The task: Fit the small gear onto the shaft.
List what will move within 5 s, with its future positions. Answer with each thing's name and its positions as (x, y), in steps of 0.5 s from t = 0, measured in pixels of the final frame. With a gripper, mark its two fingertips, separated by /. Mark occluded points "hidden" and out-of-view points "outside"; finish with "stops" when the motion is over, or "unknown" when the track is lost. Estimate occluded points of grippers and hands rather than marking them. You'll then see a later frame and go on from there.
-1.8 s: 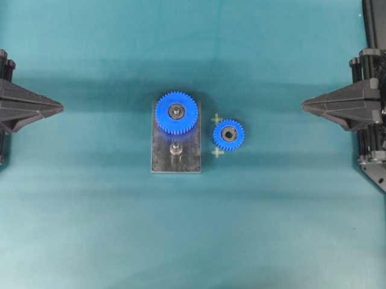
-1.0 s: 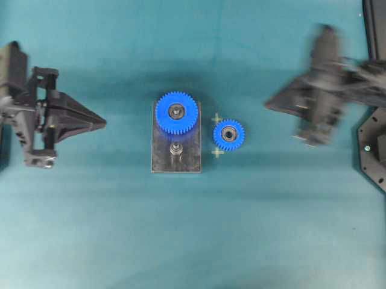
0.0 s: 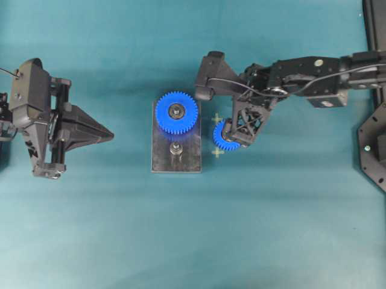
small blue gear: (229, 135) (229, 135) (214, 137) (200, 140) (187, 143) (176, 145) stops
right gripper: (230, 132)/(229, 135) (229, 133)/(228, 136) (215, 135)/(214, 139) (201, 137)/(200, 141) (187, 140)/(187, 144) (177, 142)/(176, 146) (177, 143)/(176, 147) (176, 142)/(175, 146) (175, 140)/(174, 145) (182, 140)/(181, 144) (195, 140)/(193, 143)

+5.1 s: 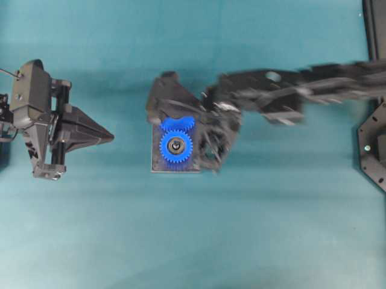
right gripper: (197, 140)/(195, 143) (184, 140)/(182, 143) (178, 137)/(177, 140) (191, 142)/(190, 144) (186, 142)/(184, 144) (191, 142)/(190, 145) (210, 140)/(210, 142) (225, 132)/(225, 134) (228, 128)/(228, 131) (220, 131)/(220, 133) (215, 132)/(215, 134)

